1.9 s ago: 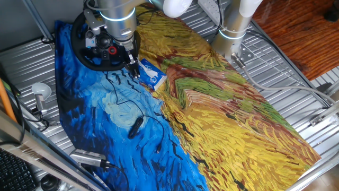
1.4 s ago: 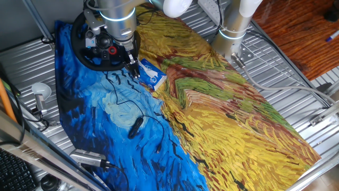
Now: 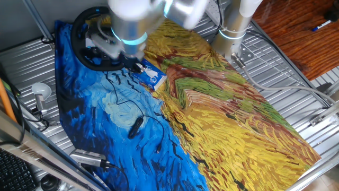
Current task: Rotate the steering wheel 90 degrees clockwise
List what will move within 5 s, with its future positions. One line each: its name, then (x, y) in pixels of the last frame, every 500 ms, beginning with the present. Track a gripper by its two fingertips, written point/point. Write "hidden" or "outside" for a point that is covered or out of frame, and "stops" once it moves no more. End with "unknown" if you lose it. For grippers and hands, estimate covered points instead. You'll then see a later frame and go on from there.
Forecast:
gripper: (132, 72)/(129, 70) (130, 70)/(130, 70) (130, 70)/(130, 70) (129, 68)/(129, 68) (127, 65)/(127, 65) (119, 59)/(119, 59) (113, 54)/(113, 54) (110, 50)/(110, 50) (100, 43)/(100, 43) (100, 36)/(100, 36) (100, 36)/(100, 36)

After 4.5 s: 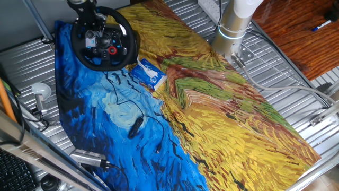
gripper: (100, 36)/(100, 36) (100, 36)/(100, 36) (99, 36)/(99, 36) (100, 35)/(100, 35) (99, 35)/(99, 35) (100, 35)/(100, 35) (99, 35)/(99, 35) (99, 35)/(99, 35) (98, 33)/(98, 33) (94, 27)/(93, 27) (95, 23)/(87, 23)

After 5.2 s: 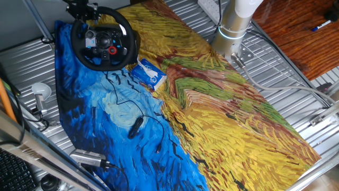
gripper: (95, 23)/(86, 22) (92, 18)/(83, 20) (93, 13)/(84, 17) (95, 8)/(85, 17) (95, 6)/(87, 18) (101, 7)/(95, 17) (100, 6)/(96, 14) (104, 6)/(99, 14) (104, 7)/(99, 15) stops

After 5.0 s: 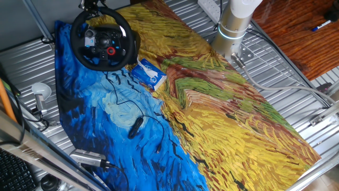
gripper: (106, 8)/(101, 16) (105, 9)/(101, 15) (105, 9)/(102, 15) (105, 9)/(102, 15) (106, 9)/(102, 15) (106, 9)/(102, 15) (107, 10)/(103, 16) (108, 10)/(104, 16) (109, 12)/(105, 18) stops

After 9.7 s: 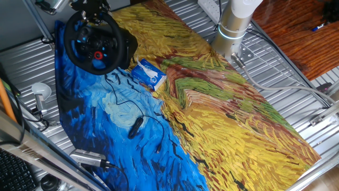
white marker with blue cap: (322, 25) (322, 25) (322, 25) (321, 25) (320, 25) (322, 22) (325, 19) (327, 19) (331, 21) (333, 19) (333, 16)
gripper: (110, 18)/(106, 23) (110, 19)/(106, 24) (110, 20)/(106, 24) (110, 20)/(106, 25) (109, 21)/(106, 25) (110, 21)/(106, 25) (109, 20)/(104, 27) stops

